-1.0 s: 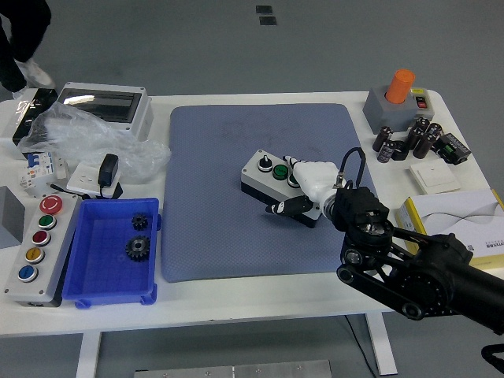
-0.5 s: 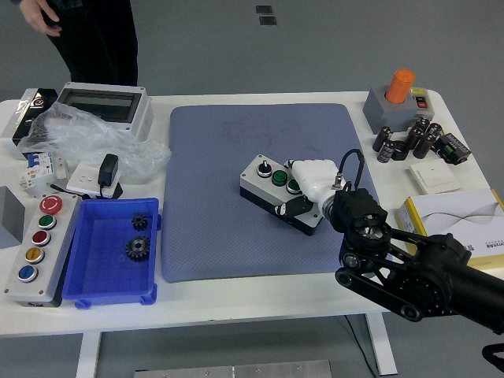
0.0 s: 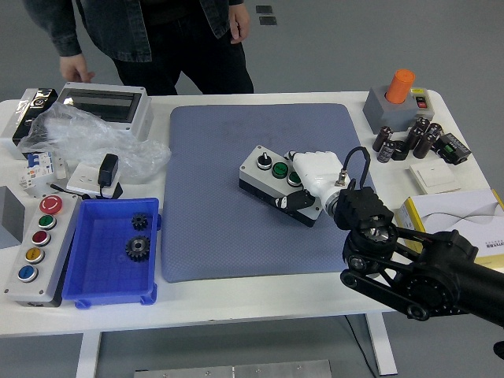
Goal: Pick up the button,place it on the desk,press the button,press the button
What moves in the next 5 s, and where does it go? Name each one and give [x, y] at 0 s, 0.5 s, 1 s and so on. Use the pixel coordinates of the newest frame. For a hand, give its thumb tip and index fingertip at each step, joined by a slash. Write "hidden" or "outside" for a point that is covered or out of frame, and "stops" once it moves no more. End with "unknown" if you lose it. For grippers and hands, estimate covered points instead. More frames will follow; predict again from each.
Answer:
grey four-button control box: [282, 186] [259, 178] [258, 194] [268, 200] stops
white robot hand: [276, 202]/[284, 156] [262, 202]/[251, 148] [264, 216]/[245, 166] [273, 220]/[255, 174] [274, 222]/[256, 176] [273, 221]/[255, 175] [274, 222]/[255, 176] [276, 220]/[255, 175] [276, 215]/[255, 164] [278, 202]/[273, 141] [295, 198]/[291, 141]
human hand on the left: [94, 74]/[86, 83] [169, 70]/[171, 74] [193, 71]/[188, 71] [192, 80]/[186, 78] stops
human hand on the right: [235, 39]/[234, 43] [331, 86]/[335, 91] [338, 81]/[341, 84] [330, 87]/[335, 91] [327, 87]/[331, 91] stops

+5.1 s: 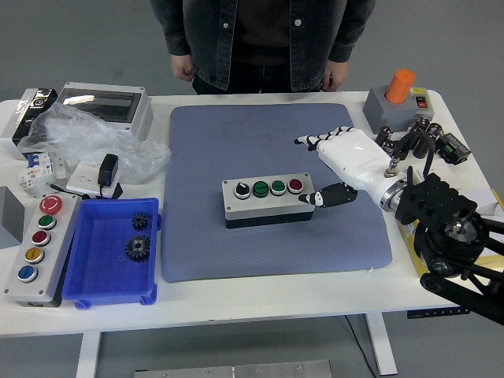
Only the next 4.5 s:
white robot hand: [299, 198]/[295, 142] [318, 185]/[304, 172] [314, 197]/[300, 183] [310, 205]/[294, 188] [309, 176]/[295, 160] [322, 142]/[329, 108] [366, 100]/[391, 51] [412, 73]/[425, 42] [427, 70]/[436, 43] [432, 71]/[440, 43]
human hand on the left: [190, 79]/[187, 81] [190, 79]/[187, 81] [188, 79]/[185, 80] [180, 47]/[179, 52] [84, 29]/[80, 33] [7, 58]/[2, 65] outside outside outside outside
human hand on the right: [324, 88]/[329, 91] [324, 88]/[329, 91] [322, 87]/[327, 91] [309, 87]/[313, 91] [273, 84]/[280, 90] outside outside outside outside outside

